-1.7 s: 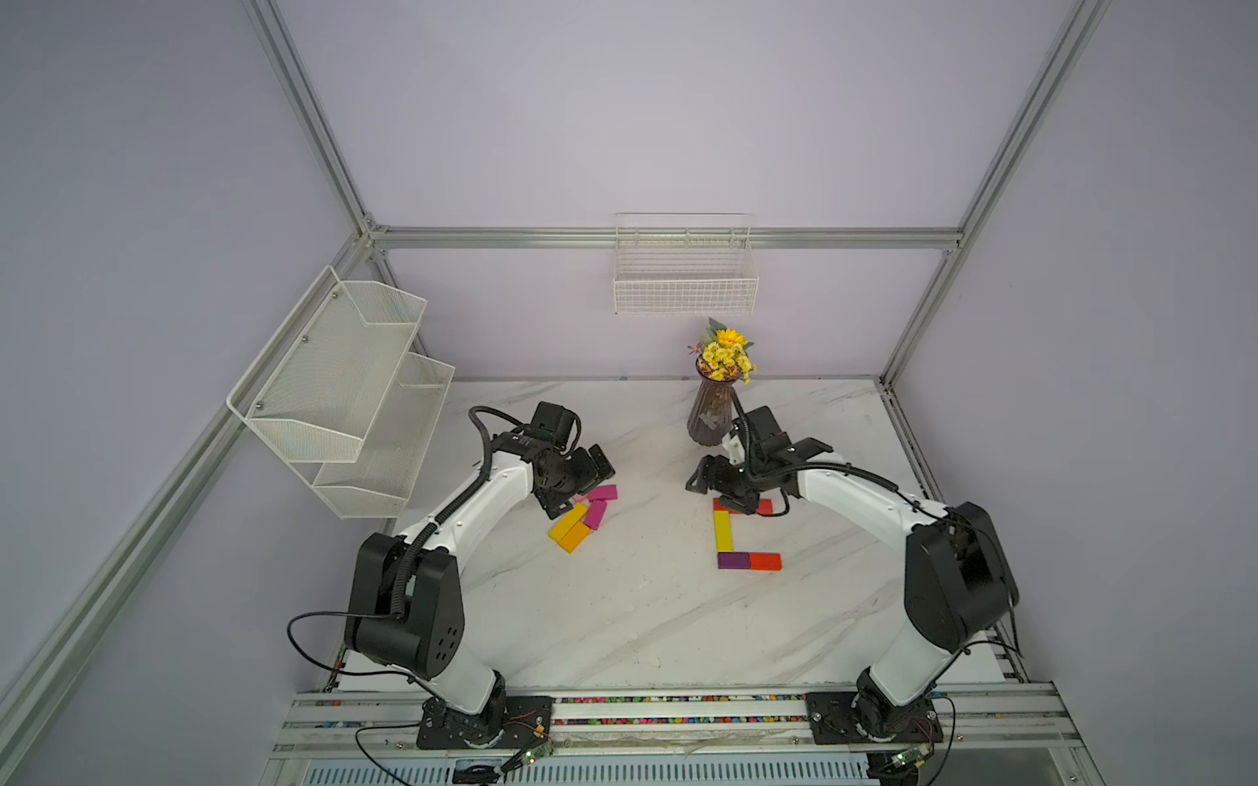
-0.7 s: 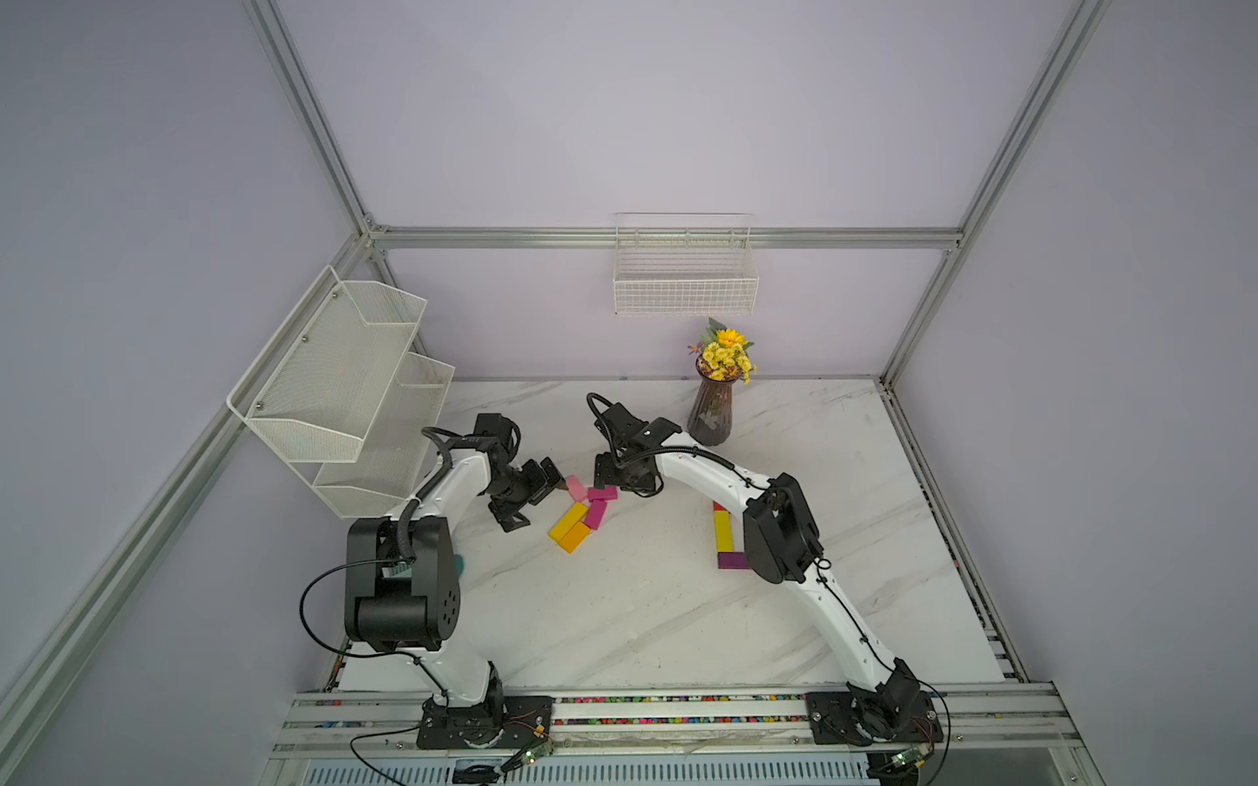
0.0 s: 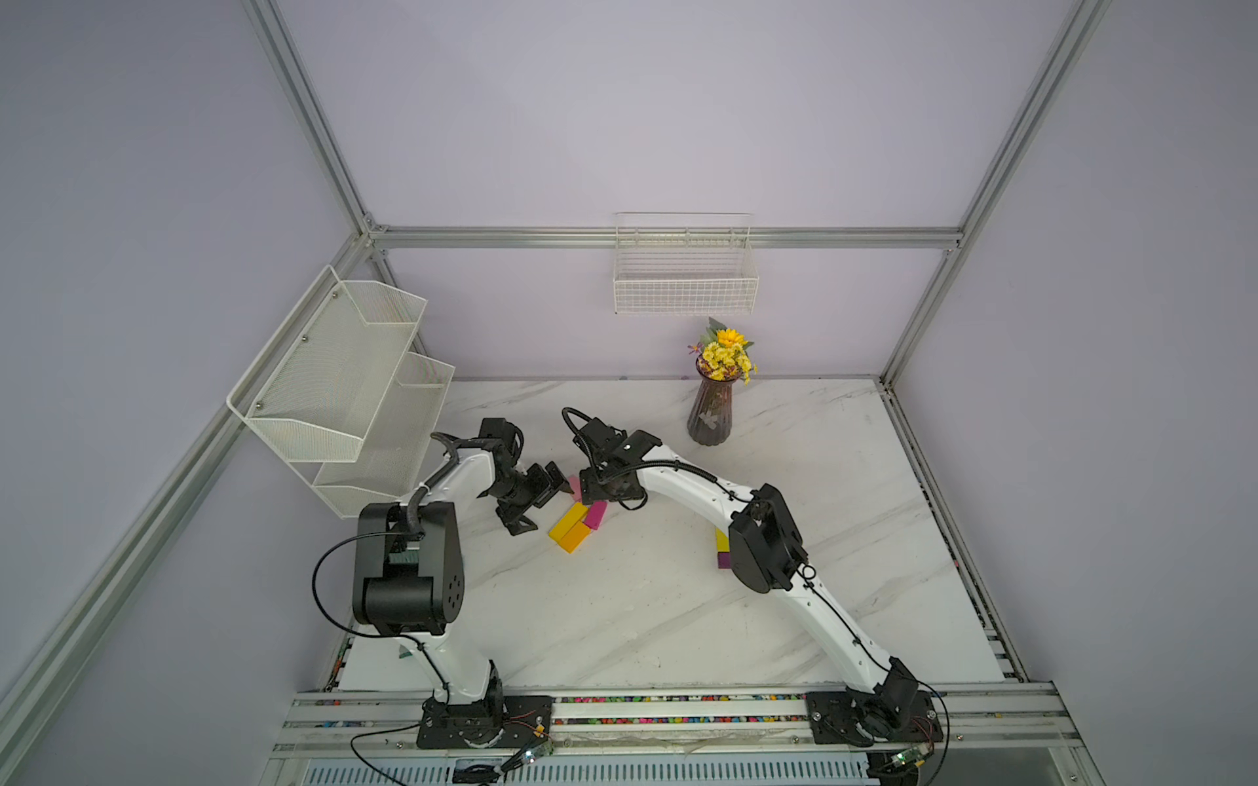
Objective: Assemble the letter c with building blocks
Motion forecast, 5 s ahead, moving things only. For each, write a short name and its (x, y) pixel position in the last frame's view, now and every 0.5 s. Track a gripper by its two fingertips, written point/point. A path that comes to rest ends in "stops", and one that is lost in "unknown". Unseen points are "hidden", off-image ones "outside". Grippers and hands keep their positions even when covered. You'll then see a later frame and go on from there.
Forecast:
robot's right gripper: (586, 495)/(621, 492) (599, 499)/(633, 494) (606, 491)/(642, 487) (606, 490)/(640, 480) (607, 488)/(634, 479) (631, 493)/(661, 495) (639, 506)/(669, 511) (636, 505)/(666, 511) (631, 505)/(666, 512) (629, 507)/(666, 515) (644, 500)/(684, 506)

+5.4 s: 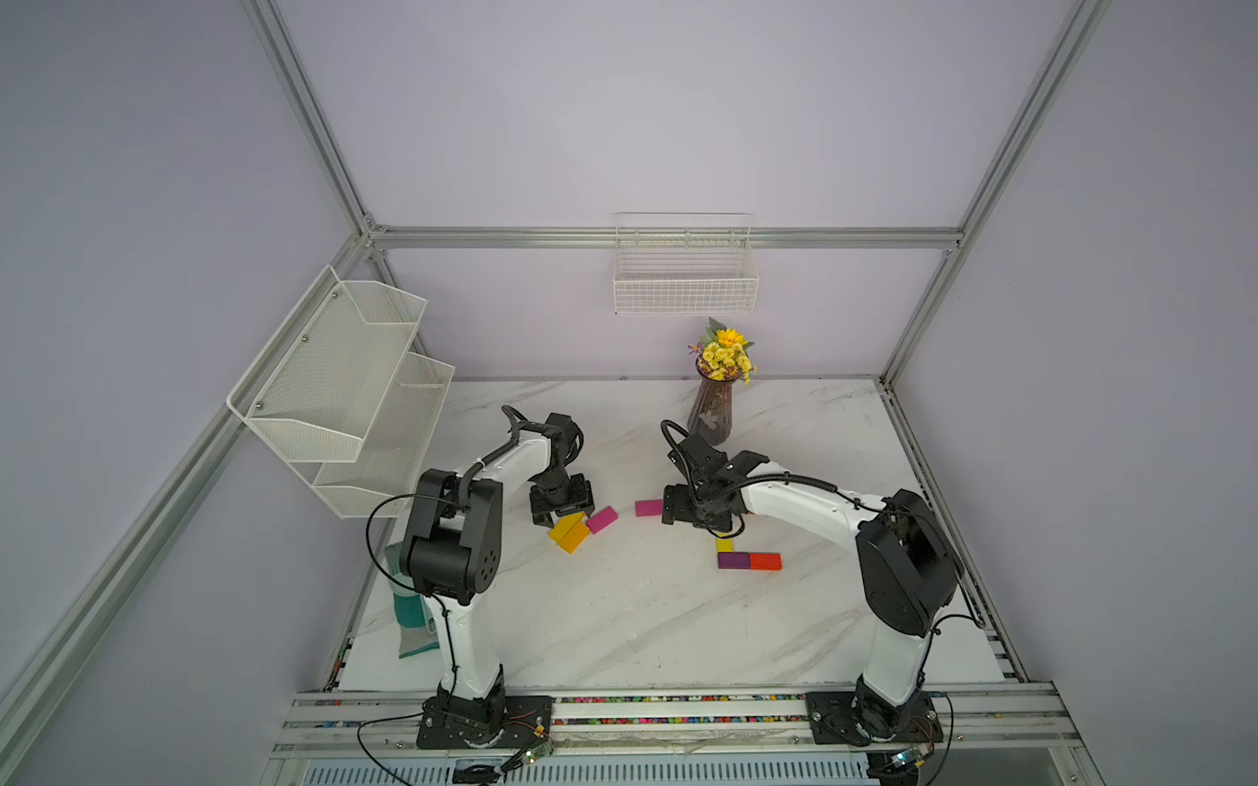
robot's left gripper: (555, 525)/(589, 516) (554, 523)/(583, 517) (552, 519)/(578, 513) (545, 512)/(580, 501) (593, 503)/(625, 477) (611, 532)/(641, 501) (589, 535)/(619, 505) (586, 523)/(618, 496) (591, 538)/(625, 510) (583, 540)/(616, 513) (581, 532)/(614, 508)
robot's right gripper: (664, 515)/(703, 521) (659, 519)/(697, 525) (644, 500)/(680, 508) (639, 497)/(674, 505) (657, 499)/(692, 508) (668, 501)/(704, 510) stops

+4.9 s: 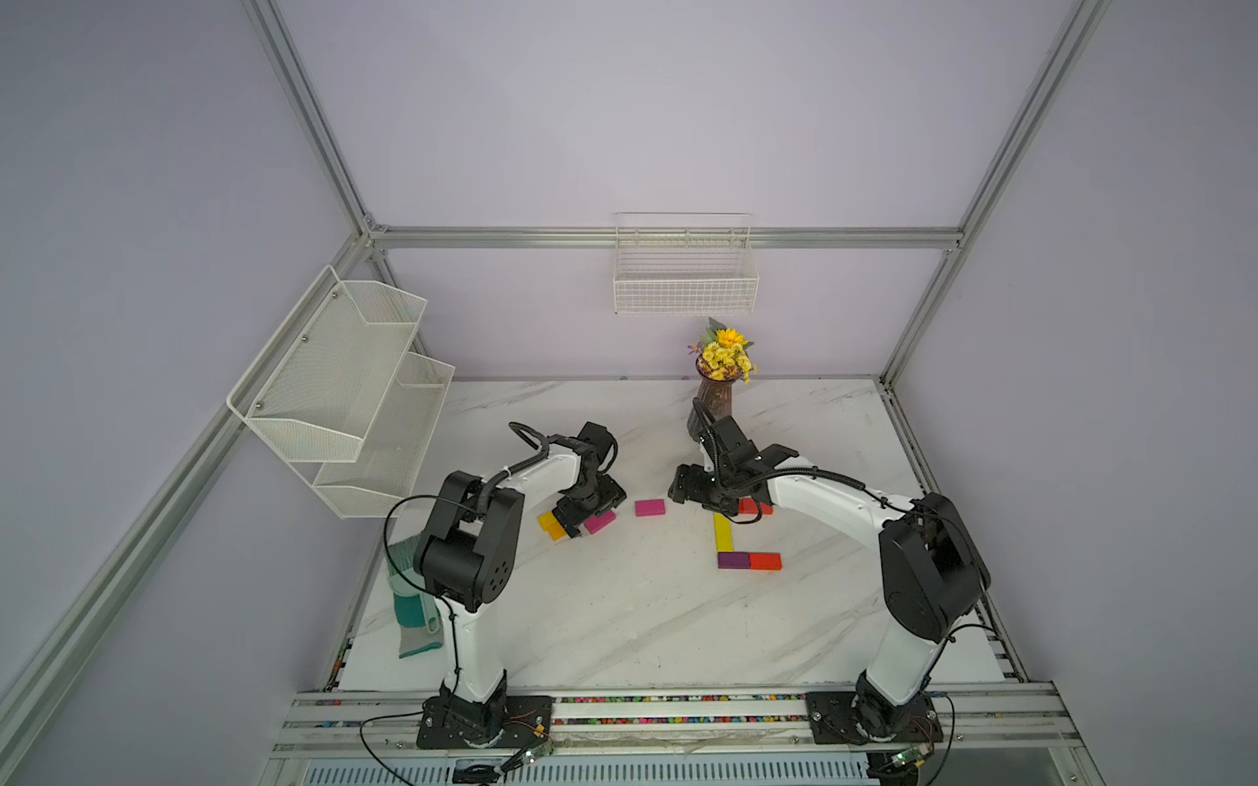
robot's left gripper: (581, 532)/(614, 507) (582, 532)/(615, 511) (585, 521)/(613, 508) (588, 498)/(620, 487) (582, 518)/(617, 508) (587, 517)/(620, 508) (583, 522)/(616, 514) (588, 522)/(615, 516) (596, 501)/(623, 497) stops

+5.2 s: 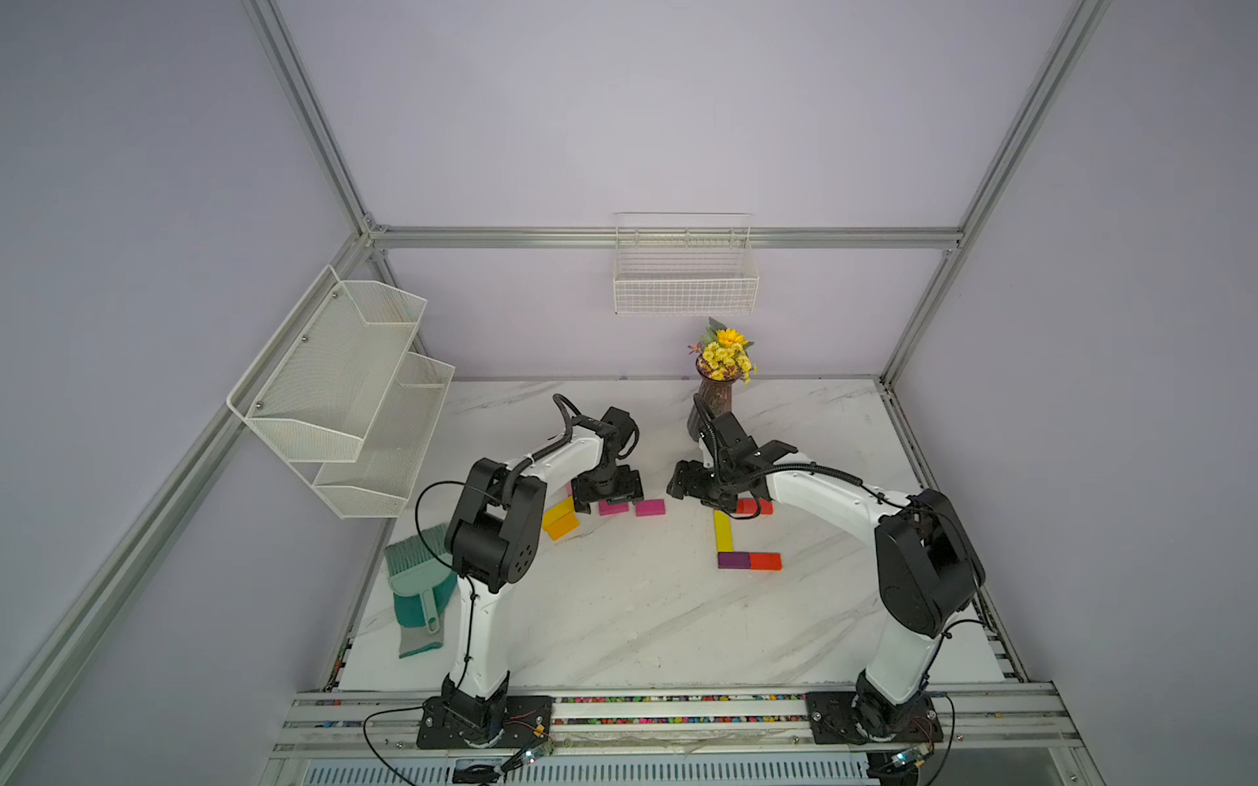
robot's left gripper: (593, 510)/(634, 502) (586, 502)/(629, 486) (592, 504)/(633, 488) (597, 502)/(638, 487) (603, 499)/(643, 483) (608, 498)/(647, 481) (610, 498)/(649, 480) (594, 494)/(631, 473) stops
robot's right gripper: (668, 489)/(702, 500) (669, 496)/(701, 512) (662, 490)/(692, 510) (659, 486)/(689, 508) (661, 489)/(691, 511) (660, 489)/(688, 511) (659, 492)/(687, 514) (634, 509)/(662, 529) (628, 501)/(652, 523) stops

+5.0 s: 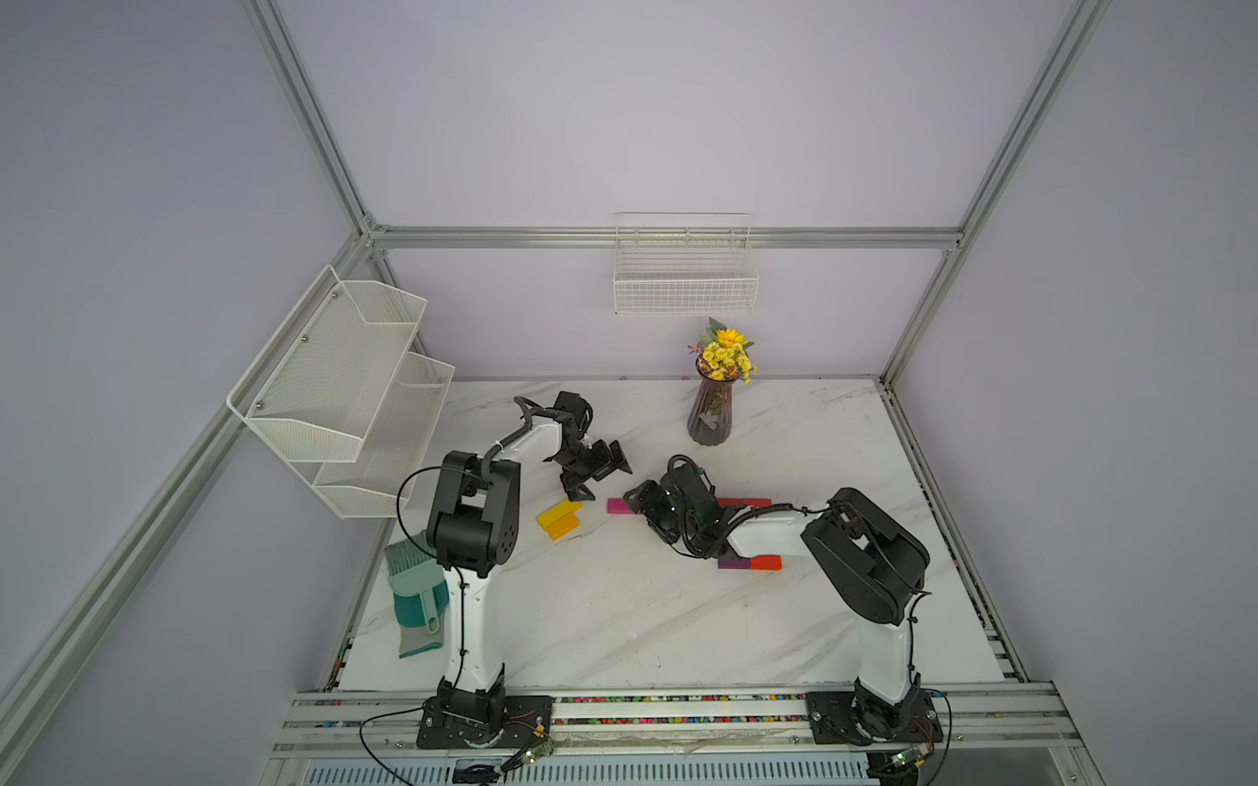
robot's left gripper: (597, 497)/(632, 472) (605, 499)/(640, 474) (612, 500)/(647, 475) (615, 502)/(651, 477) (588, 481)/(627, 459) (539, 501)/(584, 492) (533, 511)/(580, 504) (525, 520)/(572, 515) (514, 518)/(560, 509) (528, 516)/(560, 507) (536, 515)/(548, 511)
robot's right gripper: (626, 496)/(648, 518) (635, 495)/(656, 518) (656, 480)/(675, 504) (659, 481)/(678, 505) (662, 478)/(681, 502) (662, 481)/(682, 504) (676, 476)/(695, 500) (687, 484)/(707, 508) stops

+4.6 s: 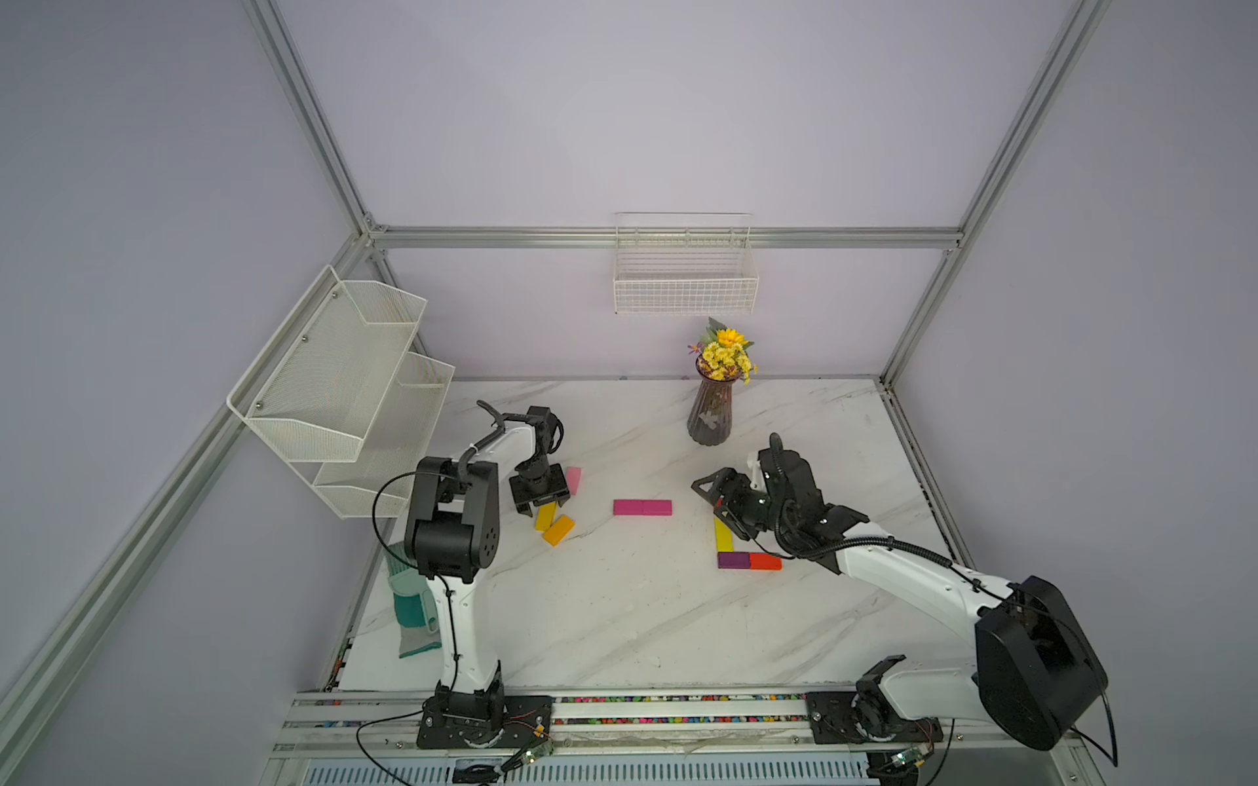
long yellow block: (546, 509) (534, 512) (565, 505) (613, 527) (628, 546) stops
robot's left gripper: (532, 516)/(560, 507) (531, 516)/(543, 512) (534, 492)/(546, 487) (627, 535)/(640, 533) (619, 549)/(632, 548) (601, 547)/(637, 542) (557, 518)/(601, 497) (540, 529)/(582, 504) stops
robot's right gripper: (694, 485)/(714, 510) (693, 484)/(714, 509) (693, 485)/(714, 510) (697, 489)/(718, 513) (699, 493)/(720, 517) (689, 508)/(711, 531) (627, 536)/(654, 555) (603, 556)/(631, 574) (597, 573)/(626, 591) (594, 560)/(619, 582) (597, 550)/(620, 573)

